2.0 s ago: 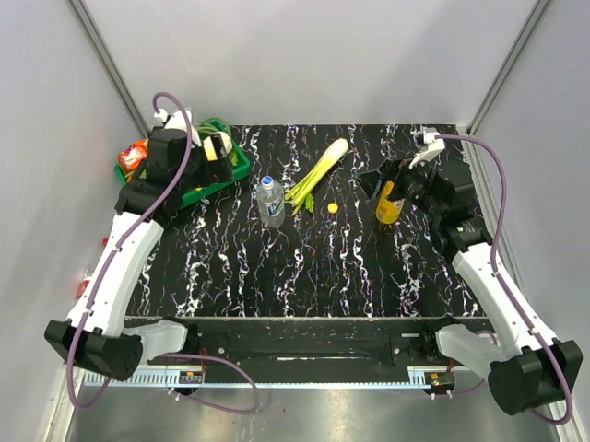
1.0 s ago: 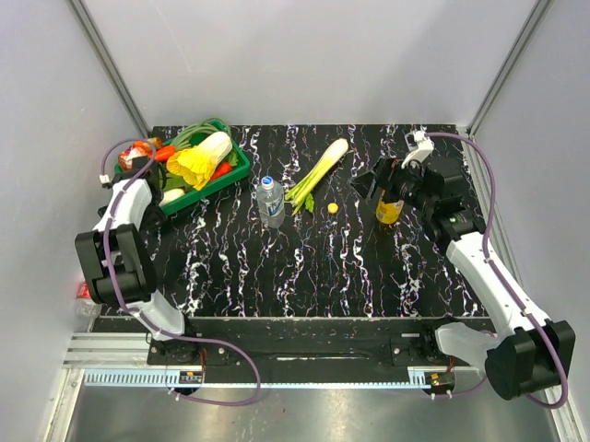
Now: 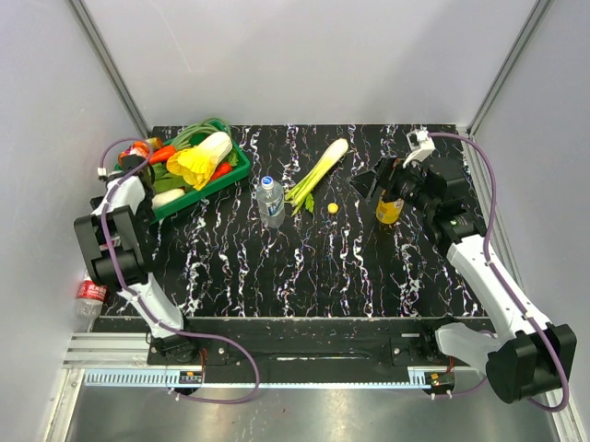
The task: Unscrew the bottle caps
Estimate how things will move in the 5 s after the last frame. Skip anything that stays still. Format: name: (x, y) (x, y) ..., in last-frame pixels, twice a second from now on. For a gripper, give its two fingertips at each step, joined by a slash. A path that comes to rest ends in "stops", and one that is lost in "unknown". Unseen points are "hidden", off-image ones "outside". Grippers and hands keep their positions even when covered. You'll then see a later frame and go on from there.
clear water bottle with blue label: (270, 203) (270, 203) (270, 203) (270, 203) (270, 203) (270, 203) (270, 203) (271, 205) (273, 208) (275, 211) (275, 218)
white and blue bottle cap: (267, 181) (267, 181) (267, 181) (267, 181) (267, 181) (267, 181) (267, 181) (274, 180) (282, 178) (289, 176) (291, 179)
robot's left gripper: (106, 239)/(134, 229) (112, 201)/(144, 183) (136, 168)/(166, 155) (152, 163)/(179, 154) (170, 177)/(194, 171) (198, 203)/(219, 195) (212, 217)/(235, 209) (211, 218)/(235, 209) (216, 209)/(240, 207) (245, 202)/(264, 214) (272, 208)/(286, 224)
robot's right gripper: (349, 179)/(371, 177) (327, 173)/(348, 171) (302, 175)/(323, 170) (300, 181)/(319, 175) (286, 182)/(308, 174) (270, 183)/(298, 174) (261, 183)/(284, 174) (266, 182)/(273, 179) (271, 177)/(278, 174) (285, 179)/(290, 178) (289, 179)/(292, 178)

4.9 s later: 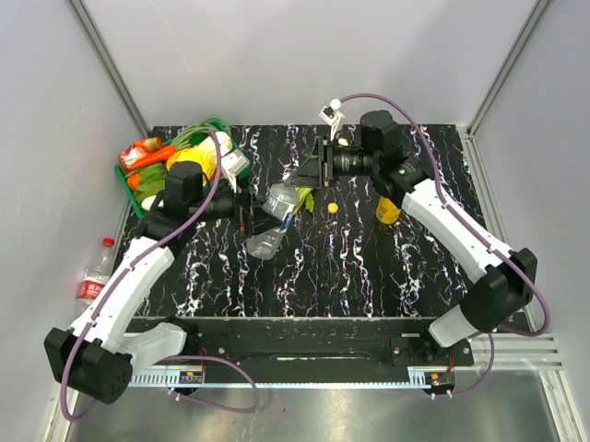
clear water bottle with blue label: (274, 219) (278, 216) (278, 214) (280, 211) (287, 211) (286, 210) (286, 207) (286, 208) (286, 209) (289, 211) (296, 216)
white and blue bottle cap: (290, 180) (295, 175) (293, 172) (300, 169) (312, 173) (310, 170) (308, 167) (307, 167) (307, 167) (310, 169) (315, 175)
robot's left gripper: (268, 206)/(283, 221) (284, 222)/(291, 232) (279, 220)/(289, 231) (277, 215)/(291, 227) (283, 213)/(299, 225) (280, 211)/(297, 223) (279, 210)/(296, 222) (278, 212)/(296, 223) (279, 213)/(296, 224) (280, 213)/(297, 224) (293, 220)/(308, 231)
robot's right gripper: (287, 182)/(291, 180) (293, 177)/(296, 175) (294, 172)/(305, 165) (299, 159)/(308, 155) (296, 158)/(301, 159) (297, 159)/(299, 161) (295, 161)/(298, 164) (295, 161)/(299, 165) (296, 163)/(298, 165) (297, 164)/(300, 165) (303, 168)/(305, 168)

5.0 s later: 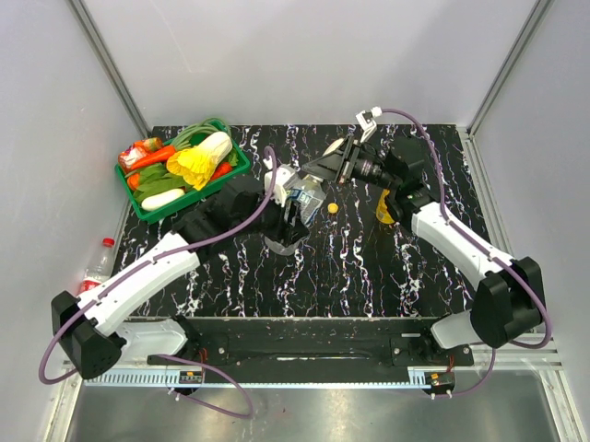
clear water bottle with blue label: (296, 215) (303, 221) (305, 225) (297, 219) (288, 211) (287, 209) (297, 210) (297, 208) (299, 207) (296, 213) (304, 216)
robot's left gripper: (293, 220)/(308, 230) (311, 226)/(318, 238) (320, 235)/(318, 246) (315, 230)/(317, 243) (288, 216)/(301, 228) (277, 214)/(297, 224) (282, 214)/(302, 224) (282, 212)/(303, 222) (282, 211)/(303, 221) (287, 216)/(306, 226) (310, 222)/(320, 234)
robot's right gripper: (303, 168)/(305, 168) (308, 170)/(307, 167) (315, 177)/(311, 171) (330, 164)/(318, 152) (327, 151)/(331, 148) (321, 155)/(332, 158) (314, 158)/(322, 162) (312, 160)/(318, 164) (312, 162)/(315, 164) stops

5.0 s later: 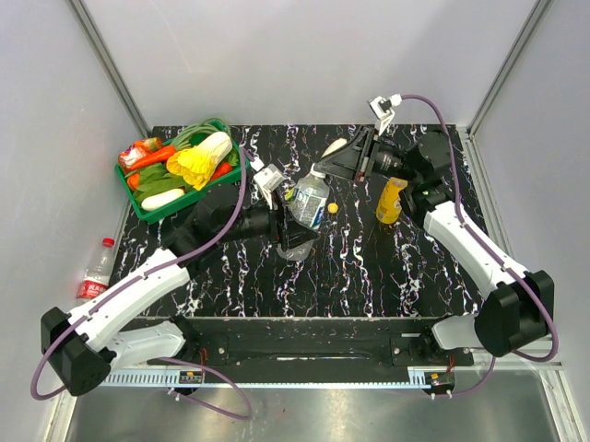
clear water bottle with blue label: (304, 216) (313, 226) (312, 223) (300, 215) (298, 213) (298, 213) (298, 213) (297, 213) (295, 218) (302, 223) (304, 228)
white and blue bottle cap: (318, 170) (329, 179) (329, 176) (319, 171) (318, 172) (317, 172) (316, 173) (315, 173) (313, 179) (320, 181) (323, 186)
robot's left gripper: (310, 223)/(320, 234) (329, 236)/(325, 250) (322, 228)/(325, 243) (301, 219)/(316, 232) (289, 214)/(308, 226) (283, 213)/(303, 224) (282, 212)/(303, 223) (281, 213)/(301, 224) (282, 218)/(302, 229) (299, 223)/(314, 237) (307, 227)/(320, 243)
robot's right gripper: (314, 166)/(314, 164) (326, 178)/(322, 171) (328, 181)/(318, 160) (321, 160)/(327, 152) (312, 162)/(319, 162) (306, 169)/(311, 171) (305, 167)/(310, 169) (306, 166)/(309, 168) (307, 172)/(309, 173) (313, 179)/(312, 174) (323, 191)/(316, 169)

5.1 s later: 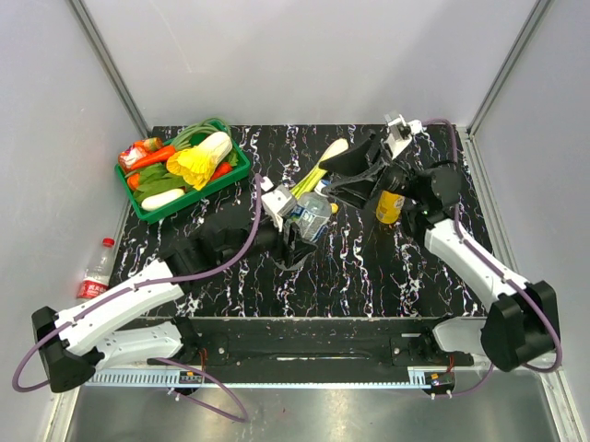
clear water bottle with blue label: (303, 228) (290, 224) (281, 219) (282, 218) (282, 219) (285, 222) (292, 223) (300, 221) (302, 222) (305, 226) (309, 232)
white and blue bottle cap: (324, 187) (307, 184) (298, 181) (299, 181) (299, 182) (302, 184) (312, 184) (323, 184) (324, 184) (326, 187) (329, 192)
orange juice bottle: (392, 197) (392, 197) (385, 183) hidden (398, 183) hidden (399, 185) stops
robot's left gripper: (303, 229)/(316, 244) (285, 225)/(302, 239) (275, 221)/(292, 235) (275, 220)/(292, 234) (275, 221)/(292, 235) (277, 223)/(294, 237) (284, 226)/(301, 240) (295, 223)/(311, 236) (295, 223)/(311, 237) (302, 225)/(317, 239) (315, 237)/(321, 253)
robot's right gripper: (323, 186)/(320, 163) (316, 174)/(337, 168) (308, 171)/(330, 169) (310, 174)/(332, 173) (313, 166)/(335, 166) (321, 156)/(343, 156) (324, 159)/(337, 158) (316, 170)/(323, 170) (314, 177)/(316, 177) (315, 178)/(316, 176) (321, 191)/(319, 185)

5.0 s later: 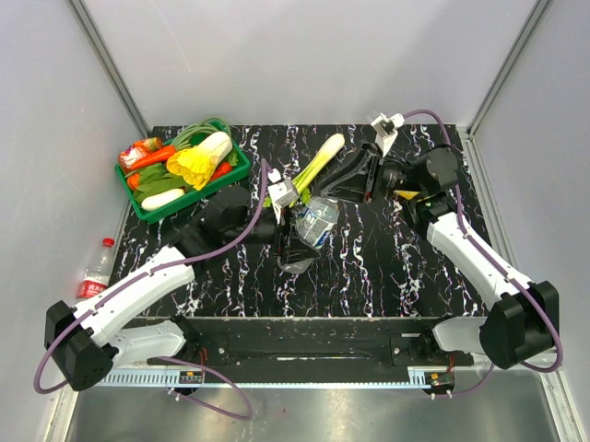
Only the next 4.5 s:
clear water bottle with blue label: (310, 232) (304, 227) (299, 223) (300, 219) (299, 219) (298, 219) (300, 215) (307, 221) (310, 230) (296, 229)
white and blue bottle cap: (329, 192) (326, 188) (322, 184) hidden hidden hidden (320, 175) (325, 174) (330, 174) (333, 179)
robot's left gripper: (314, 237)/(321, 253) (311, 239)/(318, 253) (293, 229)/(309, 242) (280, 218)/(299, 230) (279, 213)/(299, 225) (280, 213)/(300, 225) (286, 218)/(305, 230) (306, 223)/(319, 238) (312, 242)/(322, 258) (297, 237)/(309, 249)
robot's right gripper: (320, 191)/(319, 185) (329, 190)/(324, 168) (326, 158)/(337, 152) (321, 165)/(333, 166) (315, 169)/(321, 172) (313, 171)/(316, 172) (313, 174)/(314, 173) (322, 175)/(319, 172) (332, 177)/(328, 170) (333, 180)/(332, 173)

